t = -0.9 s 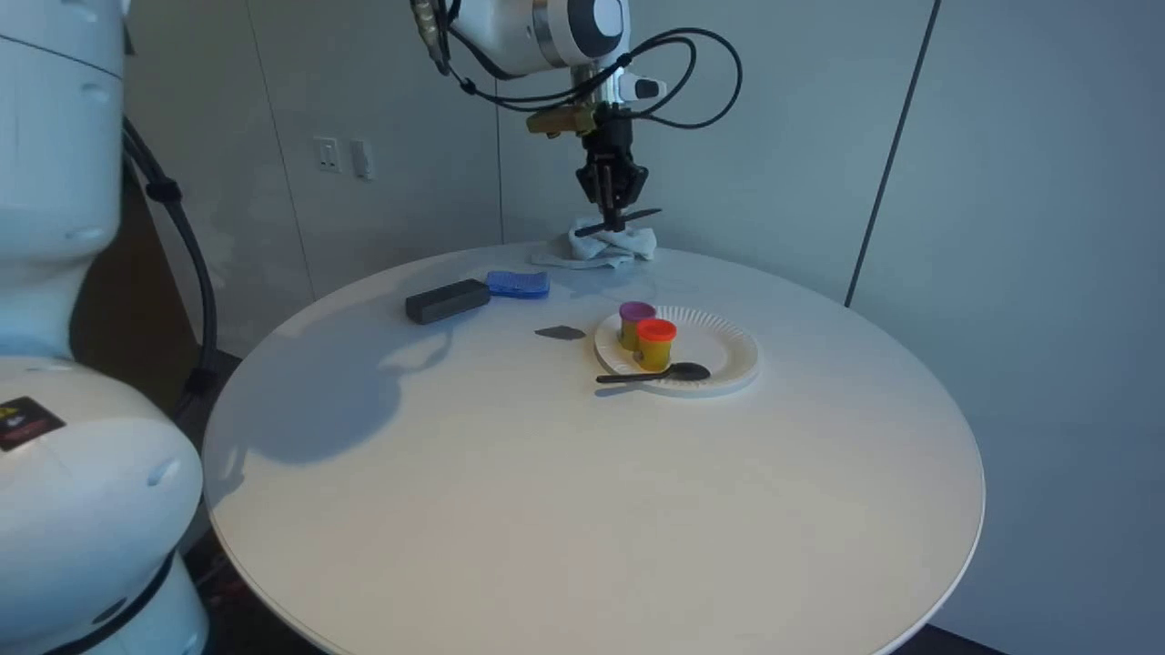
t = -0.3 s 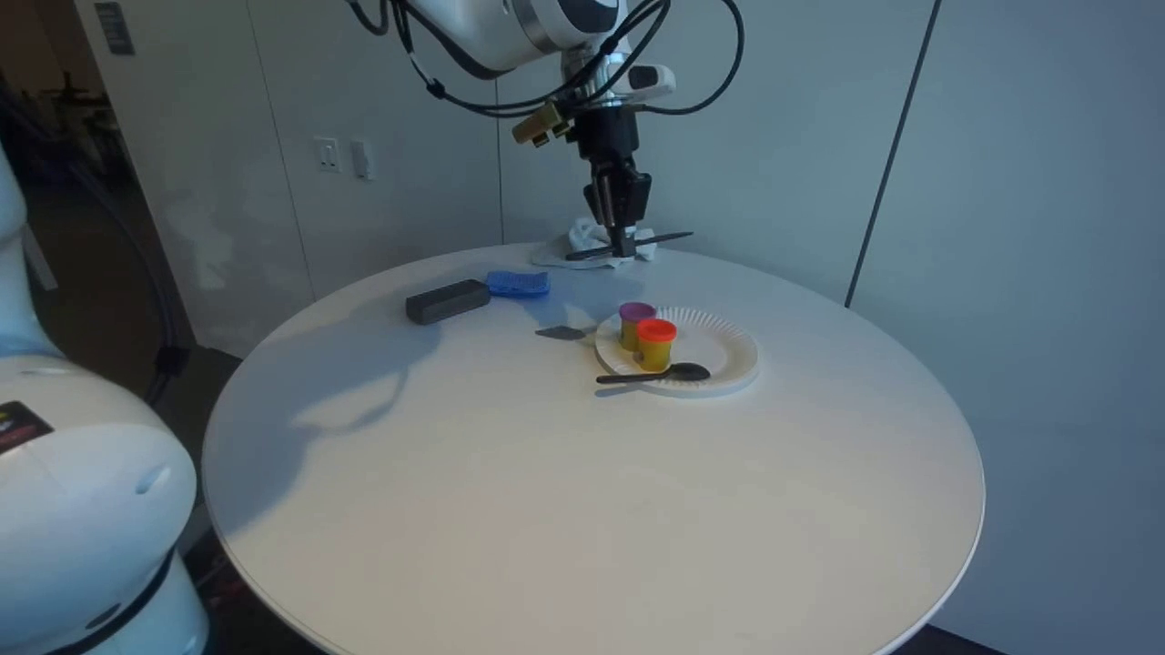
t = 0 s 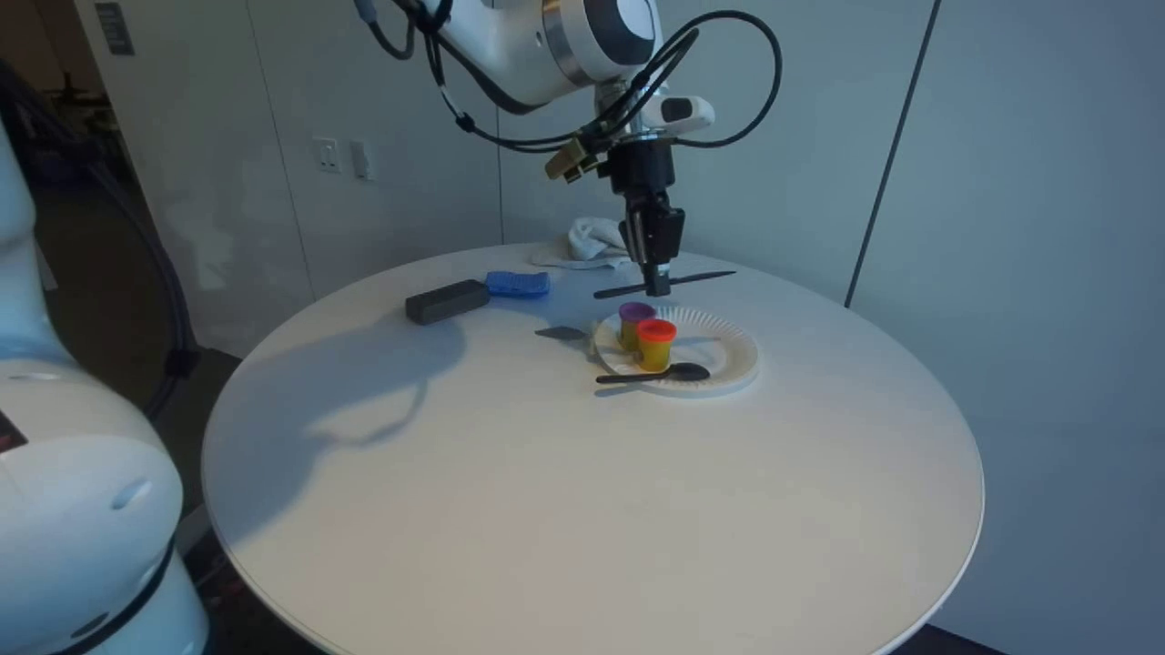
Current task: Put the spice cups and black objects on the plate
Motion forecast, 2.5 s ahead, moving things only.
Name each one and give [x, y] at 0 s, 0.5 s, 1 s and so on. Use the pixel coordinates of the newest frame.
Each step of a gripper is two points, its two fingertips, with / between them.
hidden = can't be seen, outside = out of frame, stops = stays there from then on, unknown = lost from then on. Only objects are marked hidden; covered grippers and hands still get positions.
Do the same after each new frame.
black plastic knife: [664, 284] [691, 296] [712, 317] [732, 329] [752, 341] [768, 351]
gripper: [662, 294]/[657, 294] [689, 308]/[684, 307] [714, 303]/[704, 302] [724, 294]/[696, 291] [628, 239]/[596, 233] [539, 221]/[509, 210]

